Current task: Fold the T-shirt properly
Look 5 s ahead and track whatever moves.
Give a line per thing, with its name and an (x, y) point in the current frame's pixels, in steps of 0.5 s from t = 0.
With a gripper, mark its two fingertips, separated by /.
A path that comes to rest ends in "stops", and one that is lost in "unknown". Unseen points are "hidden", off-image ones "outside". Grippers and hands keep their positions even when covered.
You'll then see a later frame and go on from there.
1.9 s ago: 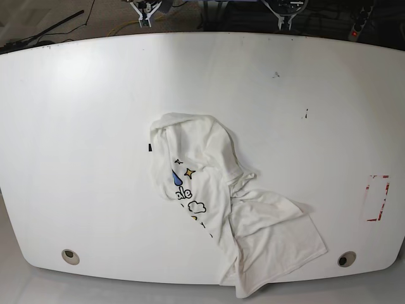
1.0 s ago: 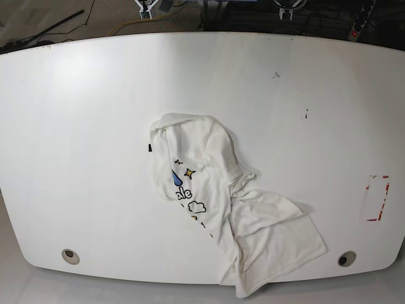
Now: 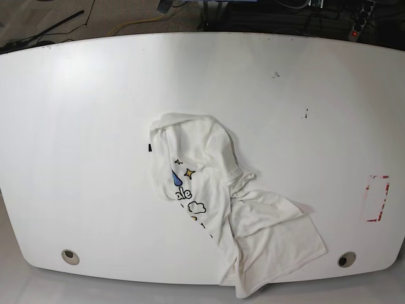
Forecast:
white printed T-shirt: (228, 202) (228, 202) (228, 202) (228, 202) (228, 202) (228, 202) (228, 202) (221, 181) (210, 166) (199, 151) (201, 154)
robot's left gripper: outside (343, 16)/(319, 14) (351, 33)/(326, 32) (353, 41)/(320, 42) (357, 57)/(323, 58) (363, 64)/(330, 66) (365, 67)/(331, 68) (377, 81)/(343, 83) (376, 117)/(343, 123) (340, 170)/(309, 178) (319, 184)/(291, 194)
robot's right gripper: outside outside (139, 29)/(130, 31) (144, 72)/(135, 75) (154, 108)/(131, 117) (166, 121)/(142, 124) (174, 134)/(161, 133) (154, 102)/(153, 103) (110, 86)/(108, 86) (103, 85)/(101, 86) (108, 87)/(107, 88)

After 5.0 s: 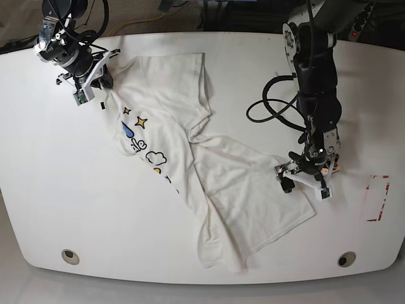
white printed T-shirt: (201, 154) (203, 156) (217, 148) (233, 139) (237, 134) (242, 130) (243, 129) (243, 129) (243, 129) (244, 131) (240, 153)
robot's left gripper: (319, 184)/(291, 194) (298, 186)/(290, 190) (290, 181)/(290, 182) (323, 143)/(322, 143) (337, 113)/(325, 115) (374, 97)/(345, 106) (382, 118)/(357, 128) (368, 121)/(343, 129) (347, 131)/(346, 131) (350, 143)/(350, 143) (363, 175)/(363, 175)
robot's right gripper: (108, 87)/(107, 88) (110, 90)/(108, 91) (110, 90)/(109, 91) (111, 94)/(109, 95) (110, 97)/(109, 98) (122, 100)/(120, 101) (121, 100)/(120, 100) (121, 98)/(119, 99) (121, 98)/(119, 99) (124, 106)/(122, 107) (96, 165)/(94, 166)

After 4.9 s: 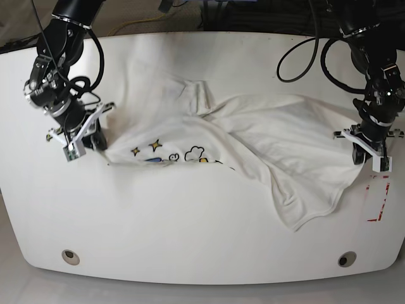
white printed T-shirt: (246, 141) (218, 201) (244, 252) (243, 172) (244, 130) (244, 126) stops
robot's left gripper: (361, 168)/(360, 168) (394, 216)/(393, 216) outside (389, 157)/(388, 158) (375, 93)/(375, 93) (382, 81)/(357, 79) (393, 118)/(363, 112) (373, 160)/(346, 157) (351, 162)/(326, 160) (336, 172)/(312, 172) (319, 182)/(298, 183)
robot's right gripper: (102, 152)/(100, 153) (70, 232)/(68, 233) (54, 277)/(52, 278) (77, 182)/(76, 183) (97, 116)/(95, 116) (104, 100)/(102, 100) (103, 109)/(101, 109) (103, 110)/(101, 111) stops

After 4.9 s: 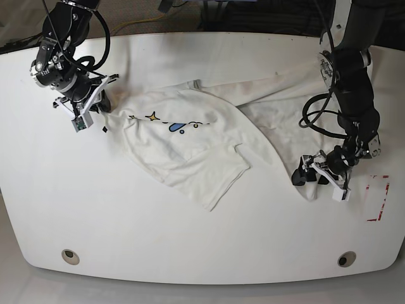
white printed T-shirt: (244, 124) (247, 129) (250, 135) (267, 166) (250, 237) (236, 225) (232, 168) (233, 136) (233, 134) stops
robot's left gripper: (320, 182)/(298, 184) (320, 179)/(320, 180) (349, 175)/(348, 175) (391, 222)/(390, 222) outside outside (397, 153)/(396, 153) (385, 121)/(384, 121) (387, 122)/(386, 122) (386, 127)/(386, 127) (383, 131)/(382, 131)
robot's right gripper: (106, 110)/(104, 111) (108, 110)/(106, 111) (104, 127)/(102, 127) (86, 198)/(84, 198) (68, 301)/(66, 302) (77, 231)/(75, 232) (98, 139)/(96, 140) (112, 107)/(111, 108) (115, 111)/(111, 112) (117, 121)/(98, 123) (134, 98)/(115, 99)

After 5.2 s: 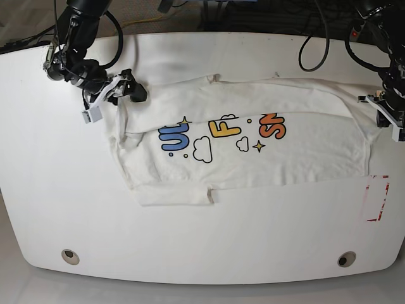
white printed T-shirt: (236, 134) (234, 133) (226, 116) (237, 135) (243, 144) (240, 142) (240, 142) (240, 142) (239, 140) (228, 130) (226, 118)
robot's left gripper: (383, 131)/(382, 131) (384, 130)/(383, 130) (378, 135)/(377, 135) (384, 154)/(384, 154) (384, 151)/(383, 151) (387, 149)/(386, 149) (387, 149)/(386, 149) (387, 149)/(386, 149) (386, 149)/(386, 149) (380, 150)/(379, 150) (367, 109)/(366, 109)
robot's right gripper: (141, 100)/(125, 101) (129, 92)/(127, 93) (124, 72)/(122, 73) (121, 131)/(118, 132) (126, 142)/(115, 145) (143, 101)/(132, 106) (165, 85)/(152, 89) (178, 98)/(163, 102) (169, 96)/(168, 96) (153, 66)/(152, 66) (134, 44)/(133, 44)

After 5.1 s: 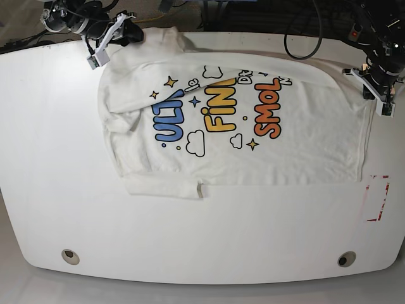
white printed T-shirt: (227, 115) (227, 116) (227, 116) (225, 115) (221, 114) (224, 143) (244, 198) (231, 258) (239, 234) (214, 178) (208, 142)
robot's left gripper: (369, 103)/(368, 103) (369, 107)/(368, 106) (368, 107)/(368, 107) (369, 110)/(368, 110) (369, 110)/(368, 110) (340, 174)/(339, 174) (375, 250)/(374, 250) outside (387, 272)/(386, 272) (354, 178)/(354, 177) (357, 112)/(356, 112)
robot's right gripper: (139, 41)/(132, 43) (118, 61)/(101, 62) (111, 83)/(98, 81) (125, 80)/(125, 80) (112, 66)/(112, 66) (91, 130)/(90, 130) (80, 218)/(79, 218) (58, 300)/(57, 300) (51, 239)/(50, 239) (73, 148)/(73, 148) (102, 87)/(101, 87)

